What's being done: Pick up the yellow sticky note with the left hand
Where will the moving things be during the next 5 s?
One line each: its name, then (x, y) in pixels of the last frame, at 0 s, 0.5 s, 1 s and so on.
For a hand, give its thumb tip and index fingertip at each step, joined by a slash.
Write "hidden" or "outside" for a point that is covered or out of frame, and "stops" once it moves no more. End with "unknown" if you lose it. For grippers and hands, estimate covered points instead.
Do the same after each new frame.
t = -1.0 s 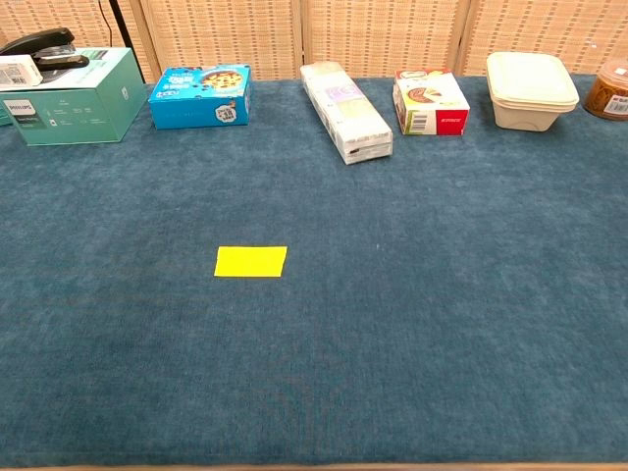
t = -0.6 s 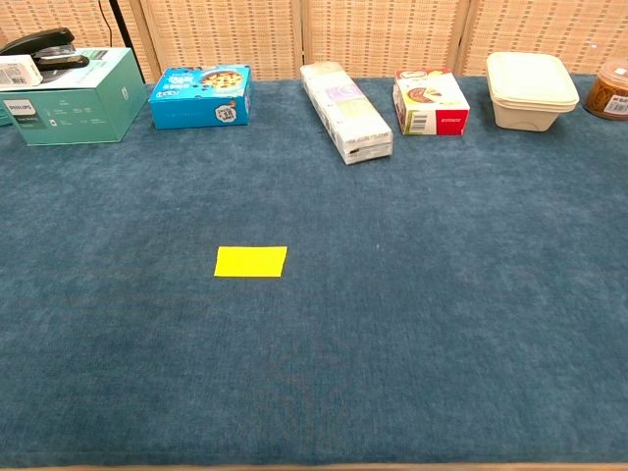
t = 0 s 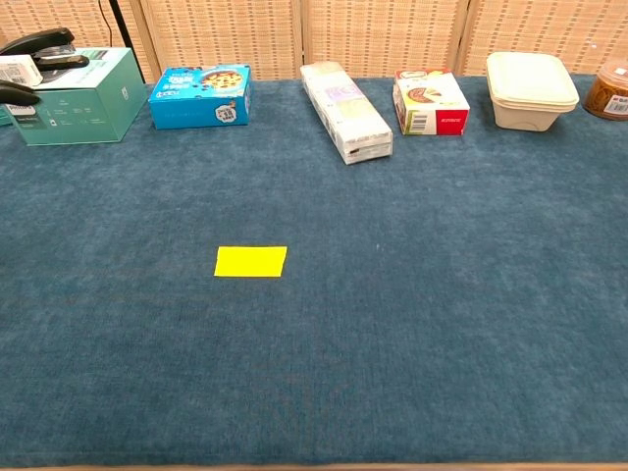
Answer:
left robot hand: (0, 231)/(40, 100) (98, 268)/(165, 150) (168, 283)/(233, 185) (187, 282)/(248, 179) (201, 281)/(263, 179) (214, 281)/(276, 183) (221, 280)/(282, 183) (227, 272)/(284, 177) (225, 272)/(262, 216) (225, 272)/(249, 233) (225, 262)/(241, 242)

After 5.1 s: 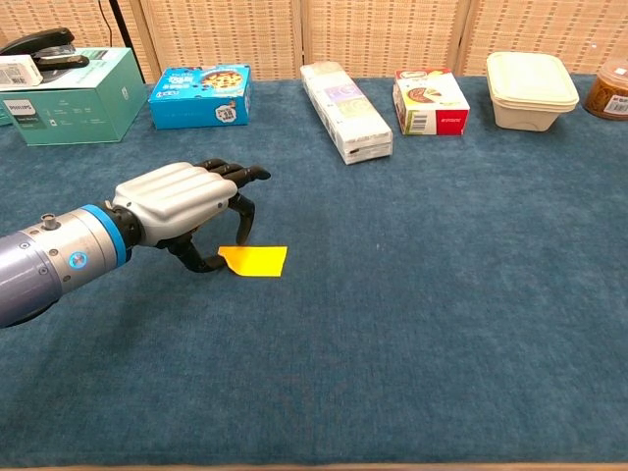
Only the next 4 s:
yellow sticky note: (253, 261) (253, 261) (254, 260) (257, 258) (270, 251) (257, 224) (224, 185) (145, 199) (169, 206)
left robot hand: (225, 260)/(240, 243) (226, 260)/(233, 251) (226, 258)/(231, 252) (234, 251)/(238, 246) (258, 236)/(263, 231) (249, 203)/(255, 199) (212, 161)/(219, 156) (137, 176)/(143, 173) (157, 183)/(219, 112)

